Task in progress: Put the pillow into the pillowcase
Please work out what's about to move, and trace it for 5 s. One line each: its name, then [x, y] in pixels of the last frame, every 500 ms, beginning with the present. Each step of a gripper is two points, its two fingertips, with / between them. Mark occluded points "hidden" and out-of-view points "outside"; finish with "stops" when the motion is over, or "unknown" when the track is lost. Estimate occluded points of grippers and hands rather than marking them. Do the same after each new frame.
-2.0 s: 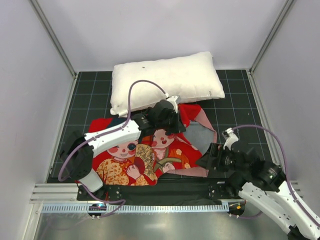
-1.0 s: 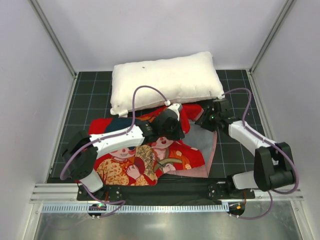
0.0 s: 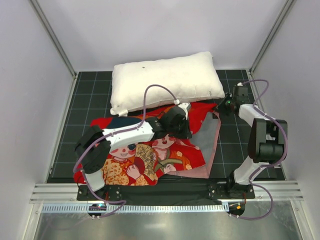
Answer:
white pillow: [166, 82] [166, 82] [166, 82] [166, 82] [166, 82] [166, 82] [166, 82] [175, 77] [223, 101] [231, 114] [230, 115]
red patterned pillowcase: [150, 145] [152, 145] [153, 145] [153, 145] [144, 142] [116, 143] [112, 143] stops
robot's left gripper: [191, 136]/[191, 136] [207, 149]/[215, 151] [161, 127]/[178, 127] [126, 149]/[141, 143] [120, 138]/[120, 138] [74, 139]/[78, 124] [89, 117]/[99, 103] [124, 98]/[135, 89] [172, 104]/[181, 102] [172, 120]/[189, 122] [146, 112]/[164, 112]
robot's right gripper: [213, 109]/[214, 110] [219, 104]/[225, 111] [202, 102]/[214, 109] [171, 132]/[186, 131] [174, 134]/[189, 132] [175, 131]/[192, 130] [160, 94]/[178, 94] [183, 86]/[184, 87] [229, 103]/[230, 104] [212, 105]/[228, 111] [174, 102]/[191, 101]

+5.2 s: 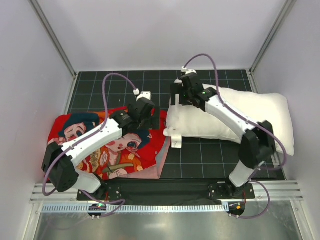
white pillow: [230, 116] [233, 116] [237, 120] [234, 130] [229, 141] [224, 142] [221, 136] [216, 132] stops
robot's left gripper: [140, 123]/[158, 124] [145, 139]/[162, 143] [150, 150]/[158, 153] [155, 150]/[155, 150] [146, 134]/[146, 134] [145, 131]/[145, 131] [147, 135]/[147, 135] [149, 136]/[149, 136] [150, 137]/[150, 137] stops
robot's right gripper: [172, 102]/[189, 100] [193, 106]/[194, 106] [208, 110]/[209, 110] [205, 124]/[206, 124] [193, 148]/[194, 148] [185, 155]/[186, 155] [172, 131]/[173, 131] [164, 127]/[165, 127] [165, 119]/[166, 119] [163, 130]/[174, 124] [158, 166]/[166, 156]

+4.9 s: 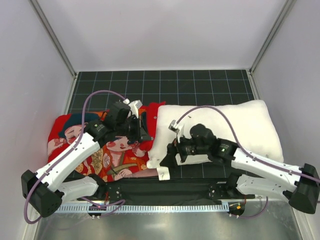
white pillow: [214, 134] [214, 133] [215, 130] [217, 127] [218, 127] [219, 129] [219, 130] [220, 131] [221, 131] [213, 136] [202, 142]
red patterned pillowcase: [108, 143] [107, 142] [110, 140] [112, 139] [115, 139] [115, 140] [116, 142] [117, 145] [117, 146] [113, 148] [107, 149]
robot's left gripper: [151, 139]/[151, 139] [150, 139]/[150, 139] [152, 136]/[152, 136] [173, 131]/[173, 131] [170, 127]/[170, 127] [170, 126]/[170, 126] [185, 137]/[185, 137] [159, 123]/[176, 125] [154, 118]/[170, 120] [168, 111]/[168, 111] [165, 103]/[169, 104]
robot's right gripper: [160, 162]/[168, 151] [159, 147]/[161, 146] [169, 127]/[169, 127] [158, 131]/[158, 131] [160, 140]/[160, 140] [164, 151]/[164, 150] [194, 125]/[206, 125] [194, 122]/[206, 124] [192, 123]/[203, 124] [187, 130]/[188, 130] [172, 140]/[178, 138]

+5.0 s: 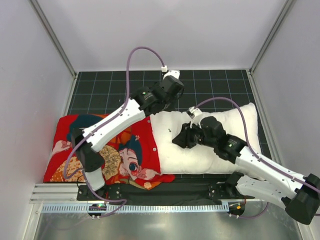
white pillow: [202, 143] [203, 141] [204, 139] [203, 138] [202, 139] [198, 145] [200, 146] [198, 149] [199, 149] [202, 148] [205, 148]
red patterned pillowcase: [107, 149] [107, 149] [107, 149] [107, 149] [107, 149] [105, 149] [107, 150] [107, 151] [110, 150] [116, 147] [122, 144]
robot's left gripper: [170, 105]/[170, 105] [139, 106]/[155, 109] [144, 114]/[148, 115] [141, 112]/[156, 115] [145, 114]/[145, 115] [163, 113]/[164, 113] [164, 120]/[165, 120] [162, 115]/[163, 115] [180, 114]/[181, 114] [207, 109]/[208, 109] [208, 113]/[208, 113]
robot's right gripper: [173, 141]/[176, 139] [177, 129]/[188, 125] [183, 125]/[195, 124] [180, 125]/[193, 124] [179, 125]/[187, 124] [160, 143]/[161, 143] [178, 123]/[191, 119] [171, 130]/[182, 125] [174, 133]/[175, 132] [181, 132]/[182, 131] [183, 133]/[184, 132]

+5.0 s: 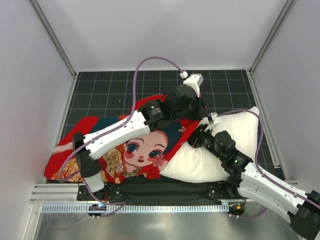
white pillow: [205, 148] [202, 143] [199, 143] [199, 143] [200, 143] [201, 143] [204, 143] [214, 141] [216, 141] [221, 143] [217, 137]
red patterned pillowcase: [122, 143] [115, 145] [113, 145] [121, 144] [115, 144] [115, 145] [118, 146] [127, 150] [130, 149] [133, 156] [129, 145]
robot's left gripper: [208, 113]/[208, 113] [175, 111]/[176, 111] [172, 111]/[173, 111] [204, 123]/[205, 123] [179, 109]/[179, 109] [184, 110]/[184, 110] [183, 107]/[184, 107] [172, 104]/[188, 106] [149, 97]/[166, 99] [174, 129]/[176, 130] [173, 112]/[174, 112]
robot's right gripper: [183, 133]/[184, 132] [179, 138]/[188, 134] [171, 136]/[172, 135] [167, 136]/[167, 136] [174, 138]/[180, 134] [159, 148]/[164, 141] [158, 158]/[158, 158] [187, 150]/[188, 149] [189, 153]/[190, 153] [190, 155]/[191, 154] [188, 152]/[189, 152]

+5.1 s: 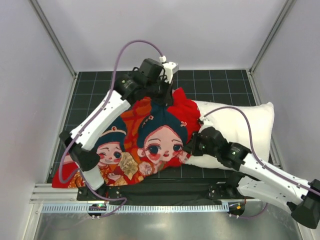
white pillow: [216, 135] [203, 116] [207, 120] [208, 123] [210, 127] [213, 130] [211, 134] [204, 140] [199, 144] [194, 147] [191, 141]
red patterned pillowcase: [128, 142] [136, 143] [139, 147] [139, 149] [139, 149] [138, 150] [135, 147] [128, 146] [126, 148] [127, 150] [122, 145]
robot's left gripper: [171, 102]/[172, 103] [164, 117]/[164, 118] [172, 128]/[172, 129] [172, 132]/[173, 133] [159, 116]/[177, 133] [165, 121]/[178, 134] [184, 113]/[184, 114] [195, 116]/[195, 116] [182, 130]/[182, 130] [180, 132]/[180, 132] [173, 108]/[173, 108]
robot's right gripper: [184, 148]/[185, 148] [183, 132]/[196, 132] [206, 101]/[226, 106] [205, 109]/[206, 109] [209, 125]/[209, 125] [208, 127]/[208, 127] [202, 129]/[203, 129] [187, 131]/[187, 131] [204, 129]/[218, 127] [189, 142]/[204, 136] [188, 122]/[190, 122]

